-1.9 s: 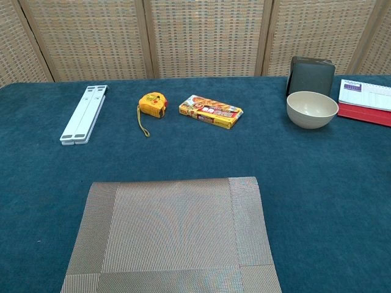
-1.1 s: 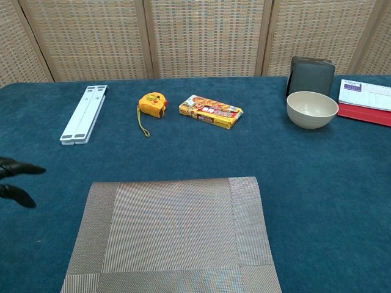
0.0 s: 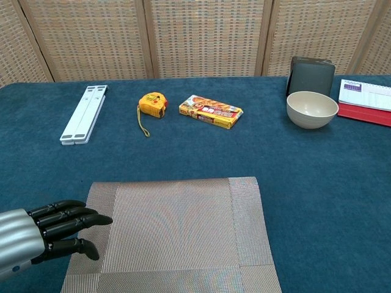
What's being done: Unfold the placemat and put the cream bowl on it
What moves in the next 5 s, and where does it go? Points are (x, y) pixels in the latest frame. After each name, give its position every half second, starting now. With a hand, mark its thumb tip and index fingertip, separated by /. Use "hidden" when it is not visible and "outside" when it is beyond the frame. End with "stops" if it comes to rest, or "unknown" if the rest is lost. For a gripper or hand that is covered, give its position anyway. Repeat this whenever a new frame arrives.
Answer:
woven grey-brown placemat: (173, 239) (173, 239) (175, 237) (175, 236) (176, 236) (177, 235) (176, 229) (175, 201) (173, 186) (170, 198) (170, 198)
left robot hand: (37, 292)/(97, 259) (52, 292)/(101, 270) (61, 292)/(105, 273) (67, 292)/(89, 286) (71, 292)/(78, 292) (86, 270)/(91, 273) (120, 184)/(125, 183) (135, 97)/(139, 94) (120, 75)/(119, 63) (98, 77)/(87, 28) (20, 78)/(24, 12)

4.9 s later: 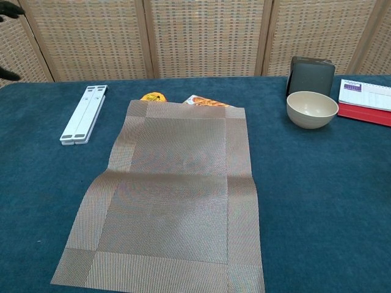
woven grey-brown placemat: (170, 198) (170, 198) (170, 198) (170, 198) (170, 198) (168, 196) (168, 199) (172, 201) (195, 194) (224, 185) (223, 184)
right robot hand: outside (389, 244)/(302, 173) (322, 275)/(241, 231) (276, 292)/(202, 269) (260, 292)/(192, 275) (240, 285)/(179, 264) (221, 266)/(192, 259) (227, 248)/(224, 252) (261, 201)/(260, 205) (290, 140)/(285, 142) (299, 113)/(270, 92)

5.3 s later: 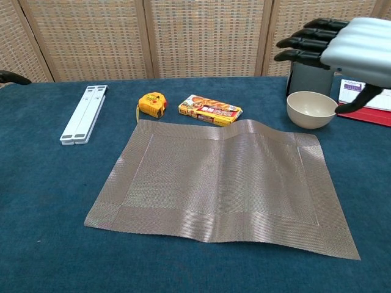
woven grey-brown placemat: (222, 186) (222, 186) (222, 186) (222, 186) (222, 186) (222, 186) (218, 189) (205, 196) (186, 207) (180, 210) (179, 211)
left robot hand: (0, 137)/(31, 82) (49, 198)/(102, 131) (73, 227)/(130, 164) (89, 228)/(143, 171) (98, 215)/(136, 178) (103, 203)/(121, 191) (94, 209)/(106, 199) (75, 228)/(89, 217) (50, 248)/(64, 237) (37, 256)/(84, 205) outside
right robot hand: (336, 110)/(275, 59) (390, 122)/(388, 66) outside outside outside outside outside outside outside outside outside

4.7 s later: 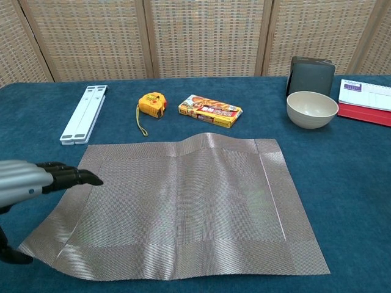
cream bowl: (312, 110) (312, 110) (312, 110) (312, 110) (311, 109) (302, 91) (270, 85) (193, 118) (167, 158) (176, 182) (177, 189)
right robot hand: outside outside (361, 135)/(334, 85) (334, 131)/(317, 99) (313, 124)/(312, 113) (309, 107)/(308, 96) (283, 103)/(281, 91) (216, 134)/(211, 123) (194, 173)/(188, 164) (208, 199)/(186, 181) (258, 182)/(211, 140)

